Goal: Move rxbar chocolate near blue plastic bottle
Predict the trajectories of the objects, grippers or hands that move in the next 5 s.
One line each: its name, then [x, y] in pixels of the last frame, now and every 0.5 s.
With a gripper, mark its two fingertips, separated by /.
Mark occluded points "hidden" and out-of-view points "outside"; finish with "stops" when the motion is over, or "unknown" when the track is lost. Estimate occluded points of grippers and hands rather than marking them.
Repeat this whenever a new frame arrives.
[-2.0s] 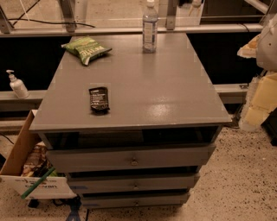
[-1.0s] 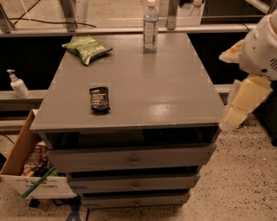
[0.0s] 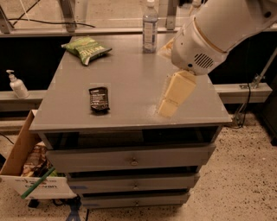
black rxbar chocolate bar: [99, 100] [99, 100] [99, 100] [99, 100] [99, 100] [99, 100] [99, 100] [99, 100] [99, 100] [99, 100] [100, 93]
robot gripper: [161, 117]/[158, 53] [153, 120]/[152, 59] [146, 122]/[145, 66] [136, 122]/[137, 70] [125, 120]/[129, 72] [126, 119]/[130, 71] [128, 118]/[132, 71] [119, 118]/[123, 71] [107, 118]/[113, 72] [100, 114]/[106, 74] [95, 103]/[99, 83]

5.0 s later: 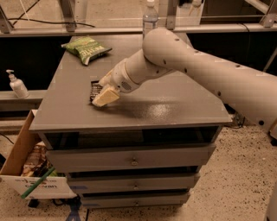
black rxbar chocolate bar: [100, 93] [100, 92] [101, 91] [106, 85] [122, 70] [133, 58] [142, 52] [143, 51] [148, 44] [152, 43] [155, 42]
robot gripper: [95, 103]/[99, 83] [96, 100]/[100, 84] [98, 95]/[100, 85] [103, 89]/[105, 80] [117, 70]/[119, 64] [127, 59]/[129, 53] [137, 53]/[139, 47] [138, 51]/[140, 45] [143, 46]/[145, 40] [148, 44]/[149, 38] [152, 43]/[153, 37]

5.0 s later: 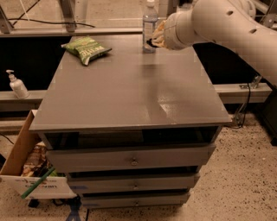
black rxbar chocolate bar: [155, 42] [155, 48] [155, 55] [155, 57] [155, 57] [155, 58] [155, 60] stops
robot gripper: [152, 43]/[153, 37] [152, 48]/[153, 42] [152, 54]/[153, 47] [151, 59]/[152, 53] [152, 62]/[152, 55] [154, 63]/[154, 52] [155, 65]/[156, 40] [156, 67]/[157, 36] [156, 68]/[157, 34] stops

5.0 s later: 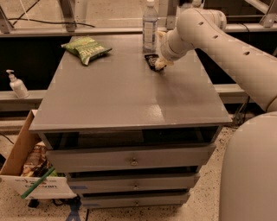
robot gripper: [156, 68]/[157, 33] [156, 68]/[157, 33] [156, 68]/[157, 33] [156, 67]/[157, 35] [156, 66]/[157, 38] [155, 68]/[156, 32] [156, 69]/[156, 32] [154, 60]/[156, 33] [153, 52]/[155, 35] [152, 47]/[155, 36] [152, 48]/[155, 38]

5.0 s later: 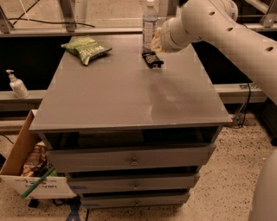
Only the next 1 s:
robot gripper: [152, 48]/[155, 38] [165, 55]/[168, 29] [178, 63]/[180, 21]

